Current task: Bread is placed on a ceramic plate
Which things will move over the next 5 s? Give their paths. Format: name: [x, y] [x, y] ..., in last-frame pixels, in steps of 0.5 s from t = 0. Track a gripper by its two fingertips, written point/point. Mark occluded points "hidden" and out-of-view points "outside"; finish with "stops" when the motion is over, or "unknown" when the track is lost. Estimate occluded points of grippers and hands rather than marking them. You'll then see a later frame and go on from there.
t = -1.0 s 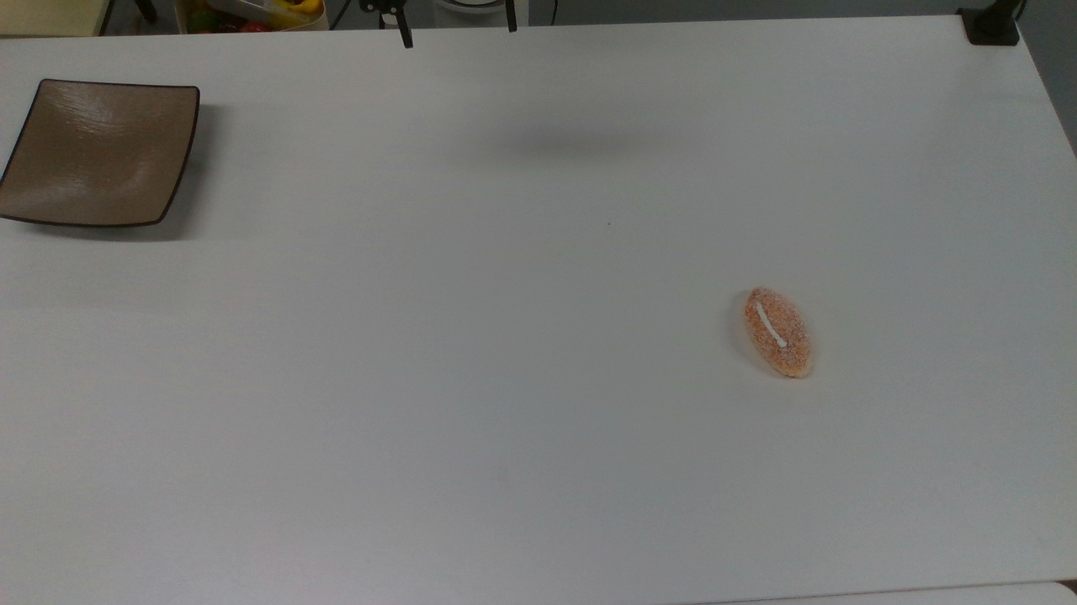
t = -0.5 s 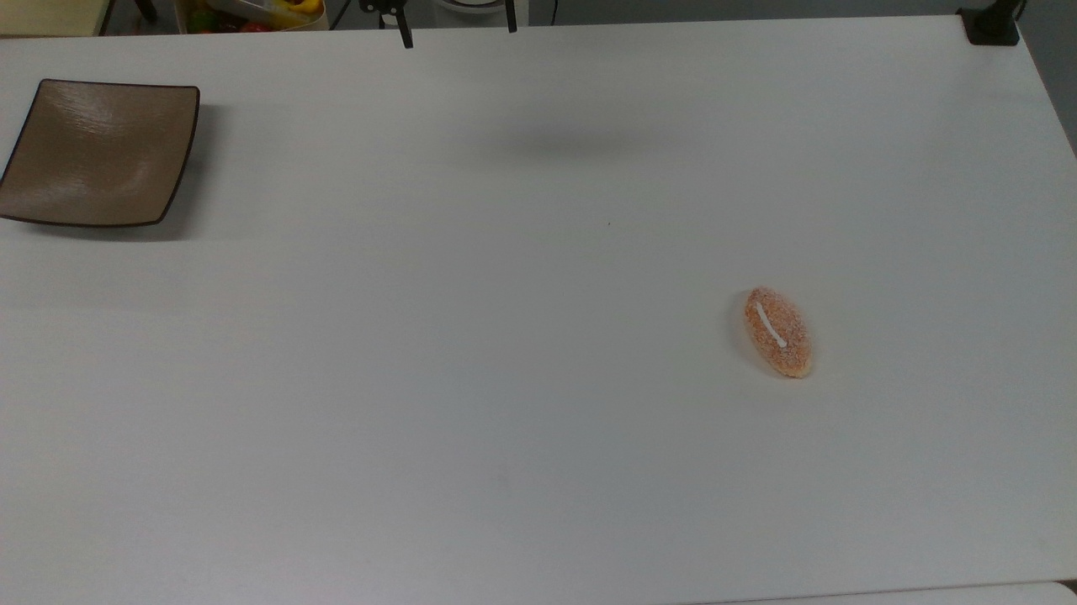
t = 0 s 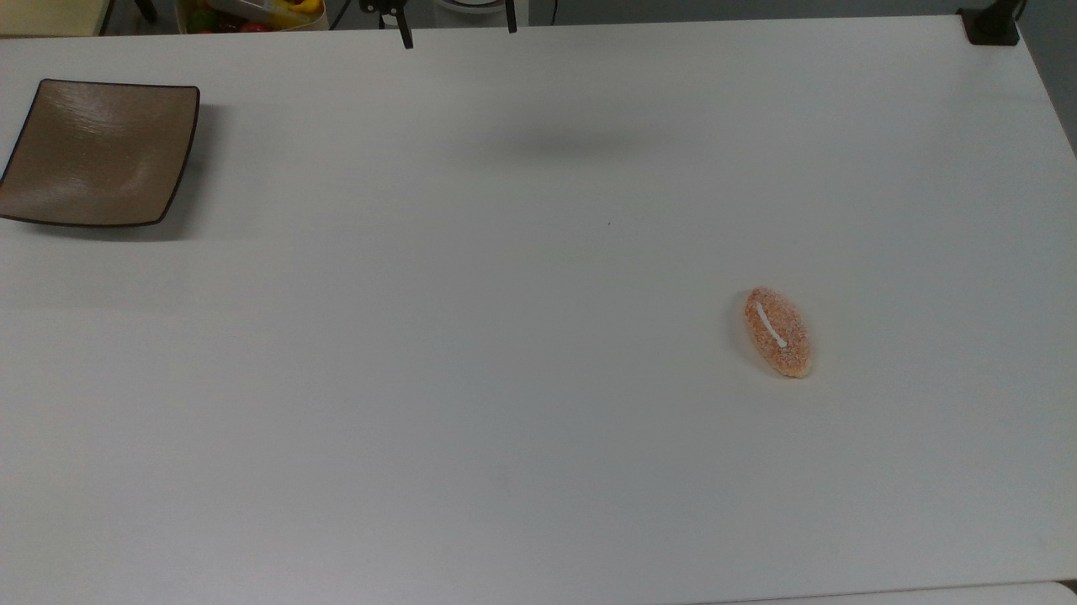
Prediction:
oval bread roll: [777, 333] [777, 333] [777, 333] [777, 333] [777, 333] [777, 333] [777, 333] [780, 333] [787, 317] [696, 235] [556, 139]
gripper: [412, 43]/[506, 29] [437, 46]/[532, 29] [569, 126]/[662, 100] [682, 234]/[766, 208] [728, 298]/[801, 274] [745, 331]/[812, 306] [741, 343]/[804, 318] [754, 344]/[791, 329] [766, 324]/[794, 314] [681, 239]/[715, 232] [549, 139]/[589, 135]

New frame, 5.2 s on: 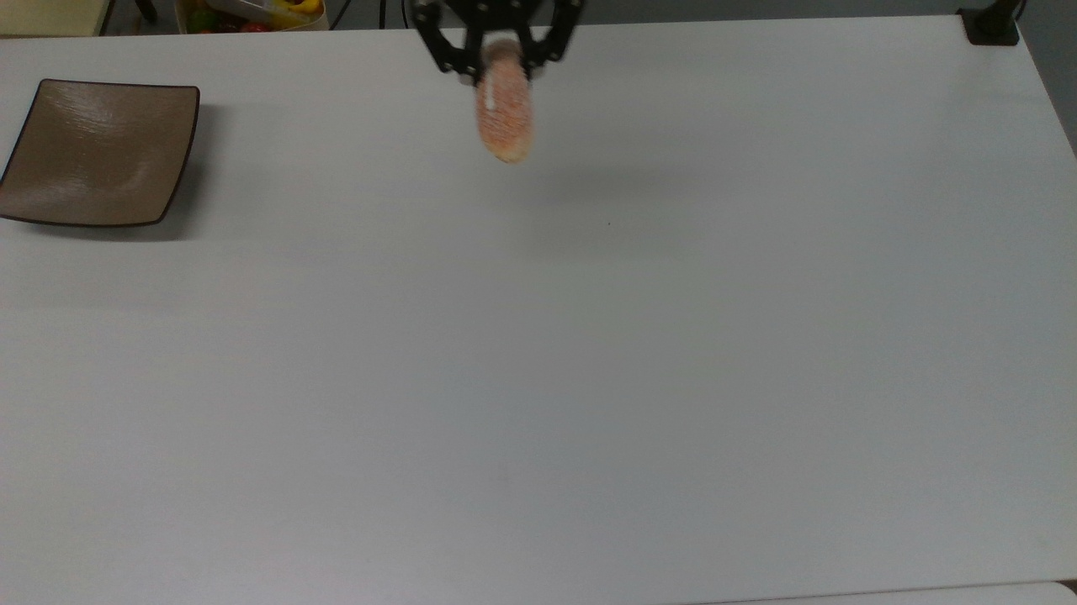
oval bread roll: [503, 102] [293, 64] [158, 69] [100, 117] [103, 150] stops
gripper: [485, 106]/[524, 103] [285, 68]/[324, 65] [126, 53]/[163, 49] [77, 120]/[114, 120] [92, 148]/[127, 148] [97, 151]/[142, 150] [83, 147]/[148, 147] [59, 107]/[140, 105] [107, 22]/[195, 24] outside [358, 1]/outside

